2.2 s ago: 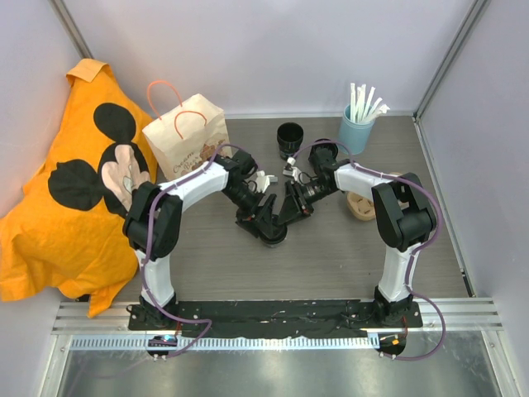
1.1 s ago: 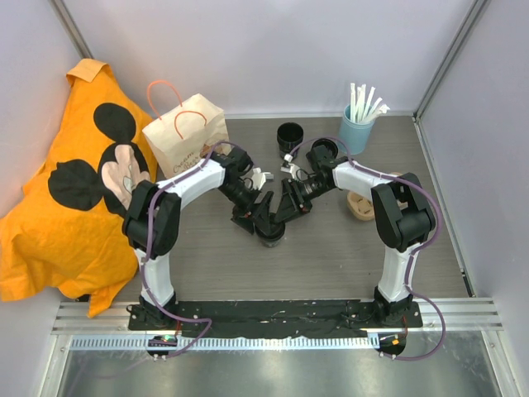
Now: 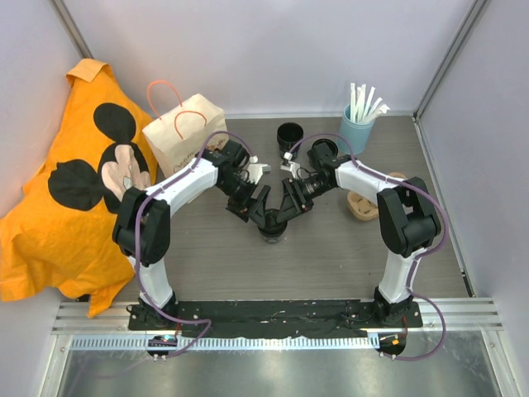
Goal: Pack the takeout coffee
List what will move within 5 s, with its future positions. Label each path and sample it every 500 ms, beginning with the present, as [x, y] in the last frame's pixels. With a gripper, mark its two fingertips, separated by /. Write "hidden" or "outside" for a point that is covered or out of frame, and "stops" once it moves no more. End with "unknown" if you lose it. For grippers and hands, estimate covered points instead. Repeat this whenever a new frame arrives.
robot's left gripper: [248, 220]/[264, 225] [248, 217]/[264, 223] [249, 209]/[266, 217] [250, 217]/[266, 222] [248, 210]/[263, 213] [248, 189]/[261, 194] [246, 170]/[259, 183] [207, 125]/[233, 147] [129, 118]/[165, 120] [126, 125]/[156, 121] [139, 127]/[160, 126]
robot's right gripper: [277, 221]/[284, 220] [277, 221]/[284, 220] [276, 220]/[284, 219] [277, 217]/[285, 216] [287, 207]/[298, 205] [295, 201]/[309, 191] [302, 200]/[314, 182] [301, 198]/[312, 177] [298, 196]/[309, 174] stops

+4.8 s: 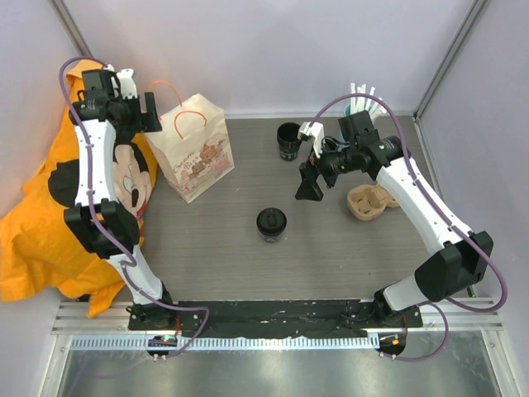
paper bag with orange handles: [189, 149] [189, 149] [191, 148] [198, 145] [217, 157] [221, 167] [221, 173] stops
robot's left gripper: [135, 129]/[161, 127] [143, 127]/[158, 126] [157, 128]/[161, 129] [169, 129]/[170, 130] [189, 136]/[190, 137] [193, 148]/[194, 148] [192, 155]/[193, 155] stops
robot's right gripper: [296, 196]/[306, 175] [294, 195]/[304, 174] [293, 196]/[303, 174] [295, 206]/[301, 180] [289, 223]/[290, 196] [274, 230]/[273, 206] [271, 233]/[270, 212] [274, 234]/[271, 215] [275, 235]/[271, 221] [273, 234]/[271, 227] [273, 232]/[273, 229]

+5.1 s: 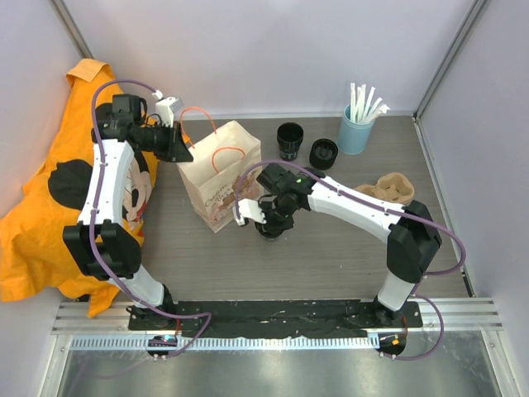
paper bag with orange handles: [220, 175] [220, 175] [223, 176] [232, 179] [236, 177] [239, 175] [240, 171] [240, 170] [242, 170] [242, 172] [243, 174]
black lidded coffee cup: [270, 223] [273, 216] [286, 182] [301, 138] [284, 135] [268, 131] [252, 138] [251, 145] [254, 152] [257, 161] [261, 166]
robot's left gripper: [191, 158]/[193, 158] [191, 158]/[193, 158] [191, 159]/[193, 159] [205, 165]/[206, 165] [210, 164]/[211, 165] [213, 155]/[214, 156] [212, 155]/[213, 155] [212, 155]/[213, 155] [212, 155]/[213, 155] [214, 158]/[215, 158] [216, 163]/[216, 164]
robot's right gripper: [273, 232]/[273, 230] [274, 228]/[274, 228] [287, 187]/[287, 186] [299, 135]/[299, 135] [292, 95]/[292, 95] [271, 111]/[272, 110] [255, 142]/[255, 142] [252, 148]/[252, 148] [252, 152]/[252, 152] [253, 162]/[253, 161] [258, 173]/[258, 173]

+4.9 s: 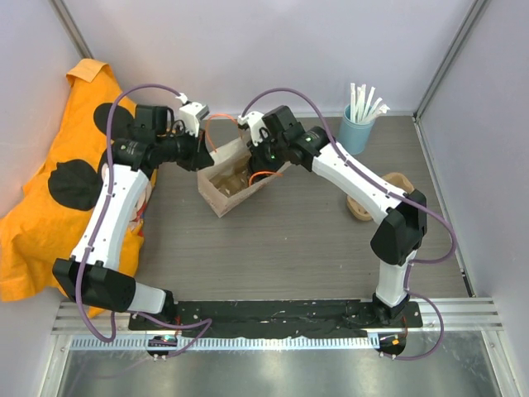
black lidded coffee cup: [260, 166] [264, 167] [262, 166] [261, 165] [259, 163] [258, 163] [256, 162] [251, 161] [250, 161] [250, 162] hidden
robot's left gripper: [214, 161]/[214, 162] [222, 166]/[222, 167] [221, 165]/[222, 165] [221, 163]/[222, 163] [221, 162]/[221, 162] [221, 162]/[222, 162] [213, 159]/[213, 159] [212, 156]/[213, 156] [210, 153]/[212, 153] stops
robot's right gripper: [257, 170]/[257, 170] [260, 172]/[260, 172] [260, 169]/[260, 169] [258, 167]/[259, 166] [254, 160]/[255, 160] [256, 164]/[256, 164] [253, 164]/[253, 163] [249, 159]/[249, 159] [250, 161]/[251, 159] [247, 162]/[255, 155] [238, 159]/[251, 147]

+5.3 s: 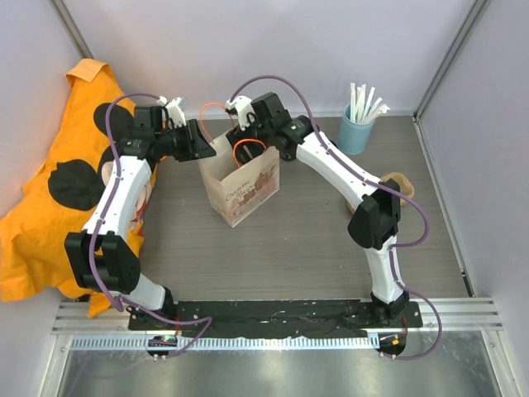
robot's left gripper: [205, 154]/[215, 152] [209, 153]/[223, 152] [211, 150]/[226, 149] [214, 150]/[230, 151] stops
robot's right gripper: [236, 159]/[250, 145] [234, 142]/[249, 126] [263, 109]/[282, 93] [331, 106]/[355, 98] [367, 99]/[387, 99] [365, 112]/[381, 114] [371, 99]/[388, 101] [372, 104]/[385, 106] [376, 106]/[389, 107] [374, 102]/[387, 103] [368, 109]/[380, 110]

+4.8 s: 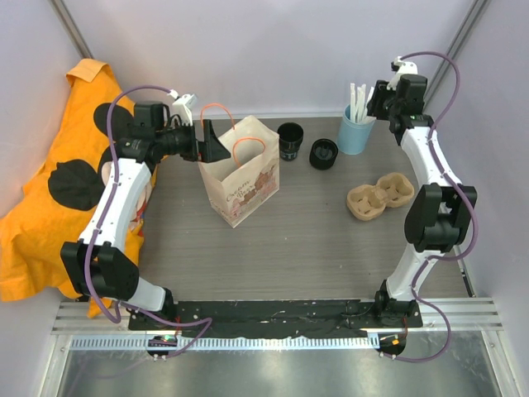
white wrapped straw: [365, 122] [365, 122] [365, 122] [365, 122] [363, 121] [364, 116] [367, 108] [369, 78] [333, 77] [275, 104] [243, 137]
robot's left gripper: [210, 151]/[230, 154] [210, 151]/[230, 154] [210, 151]/[230, 154] [210, 152]/[230, 154] [210, 152]/[230, 155] [209, 152]/[229, 154] [209, 152]/[229, 154] [207, 152]/[227, 154] [205, 152]/[225, 154] [198, 151]/[219, 153] [195, 150]/[215, 151]
robot's right gripper: [369, 105]/[382, 107] [366, 112]/[378, 113] [362, 116]/[372, 117] [363, 117]/[368, 117] [365, 116]/[366, 116] [371, 104]/[373, 105] [378, 94]/[380, 94] [386, 66]/[388, 66] [358, 61]/[359, 60] [298, 83]/[299, 83] [256, 114]/[257, 114]

